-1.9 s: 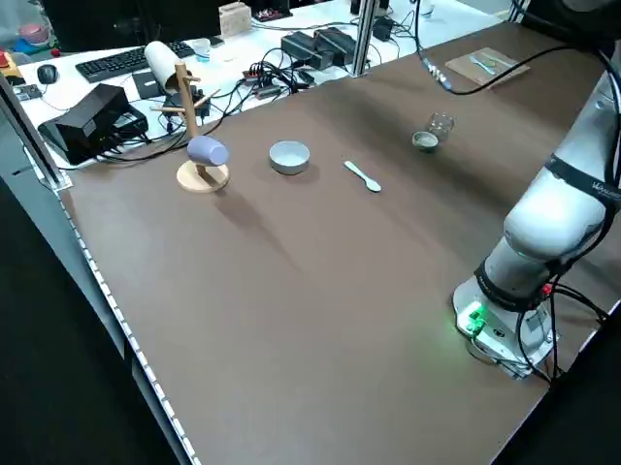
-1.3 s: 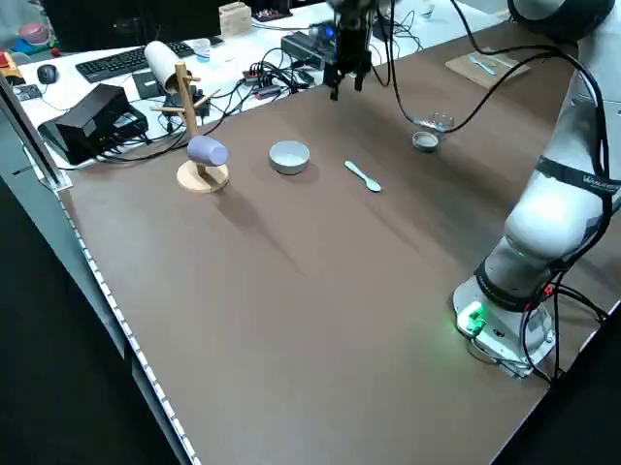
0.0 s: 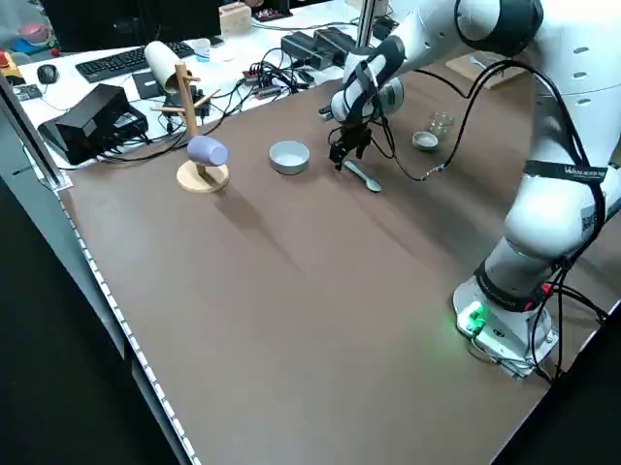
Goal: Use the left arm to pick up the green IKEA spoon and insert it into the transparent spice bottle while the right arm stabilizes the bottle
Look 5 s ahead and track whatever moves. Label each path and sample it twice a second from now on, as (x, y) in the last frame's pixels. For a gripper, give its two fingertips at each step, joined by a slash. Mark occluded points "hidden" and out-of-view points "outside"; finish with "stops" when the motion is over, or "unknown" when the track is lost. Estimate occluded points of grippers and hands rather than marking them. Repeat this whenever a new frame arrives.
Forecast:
light green spoon: (364, 177) (364, 177) (363, 176) (362, 171) (368, 156) (373, 141) (382, 127) (393, 114) (406, 102) (421, 91) (434, 82)
left gripper: (339, 170)/(359, 158) (342, 168)/(354, 162) (343, 166)/(350, 162) (342, 161)/(349, 157) (347, 145)/(354, 141) (352, 129)/(359, 125) (364, 116)/(372, 112) (380, 104)/(387, 100) (397, 90)/(405, 87) (417, 76)/(424, 74) (434, 64)/(441, 62)
right gripper: outside outside (466, 82)/(489, 88) (456, 100)/(481, 108) (447, 108)/(473, 116) (439, 115)/(465, 123) (434, 119)/(458, 127) (431, 122)/(451, 130) stops

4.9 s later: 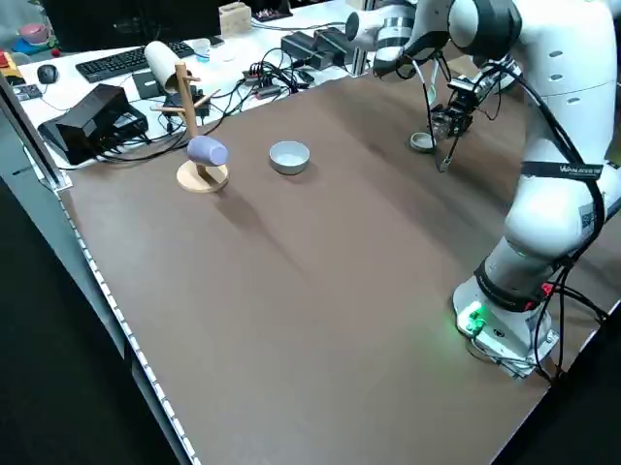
light green spoon: (434, 81) (439, 83) (443, 84) (445, 92) (445, 102) (444, 106) (443, 111) stops
left gripper: (434, 64)/(441, 62) (439, 66)/(446, 65) (444, 69)/(452, 68) (447, 77)/(455, 77) (448, 86)/(456, 87) (448, 90)/(458, 92) (447, 95)/(459, 97) (425, 89)/(441, 90) (394, 80)/(416, 80) (365, 69)/(393, 69) (353, 44)/(390, 42)
right gripper: (431, 124)/(447, 132) (430, 124)/(447, 132) (430, 124)/(447, 132) (430, 124)/(446, 132) (430, 124)/(446, 132) (430, 124)/(446, 132) (430, 124)/(446, 132) (430, 123)/(448, 131) (429, 121)/(451, 129) (430, 120)/(455, 127) (439, 112)/(465, 121)

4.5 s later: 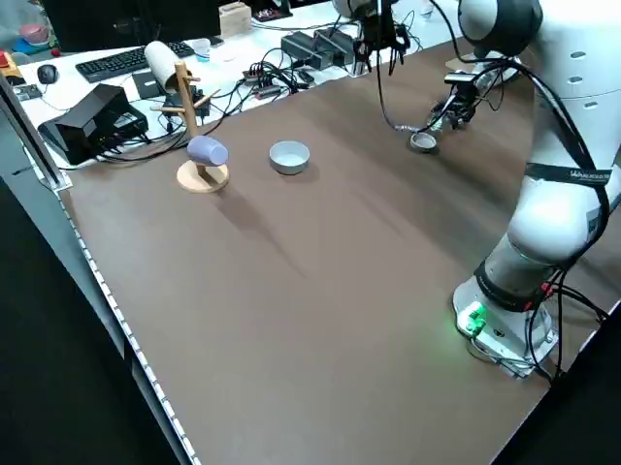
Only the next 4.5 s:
left gripper: (366, 71)/(393, 71) (354, 46)/(390, 44) (352, 27)/(393, 26) (352, 11)/(398, 10) (352, 12)/(396, 10) (352, 15)/(393, 12) stops
right gripper: (429, 120)/(454, 128) (439, 112)/(465, 121) (453, 88)/(477, 91) (470, 59)/(489, 54) (477, 46)/(496, 40) (483, 33)/(501, 28) (489, 22)/(506, 17) outside outside outside

